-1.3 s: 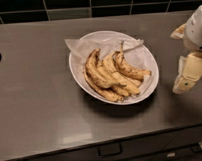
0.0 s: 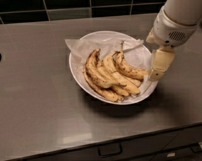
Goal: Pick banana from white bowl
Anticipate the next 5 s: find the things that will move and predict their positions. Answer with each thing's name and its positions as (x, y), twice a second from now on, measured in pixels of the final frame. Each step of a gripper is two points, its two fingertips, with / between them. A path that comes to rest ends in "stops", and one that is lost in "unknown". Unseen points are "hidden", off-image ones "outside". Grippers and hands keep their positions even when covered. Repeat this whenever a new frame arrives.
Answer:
robot gripper: (152, 80)/(148, 42) (150, 79)/(146, 44) (147, 77)/(144, 48) (145, 78)/(142, 51) (142, 80)/(139, 54) (141, 82)/(137, 57) (139, 81)/(135, 58) (138, 80)/(135, 60) (138, 80)/(136, 63) (138, 81)/(136, 65) (138, 82)/(136, 66)

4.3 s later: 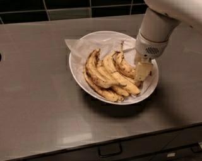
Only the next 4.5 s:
brown-spotted banana: (129, 68) (129, 68) (129, 68) (129, 68) (130, 68) (131, 67) (132, 65) (135, 63) (138, 60) (140, 57)
robot gripper: (138, 80)/(136, 64) (138, 82)/(136, 66) (138, 82)/(136, 67) (138, 81)/(137, 69) (139, 78)/(137, 68) (140, 74)/(139, 65) (141, 71)/(140, 63) (144, 69)/(143, 60) (147, 66)/(146, 57) (149, 63)/(148, 54)

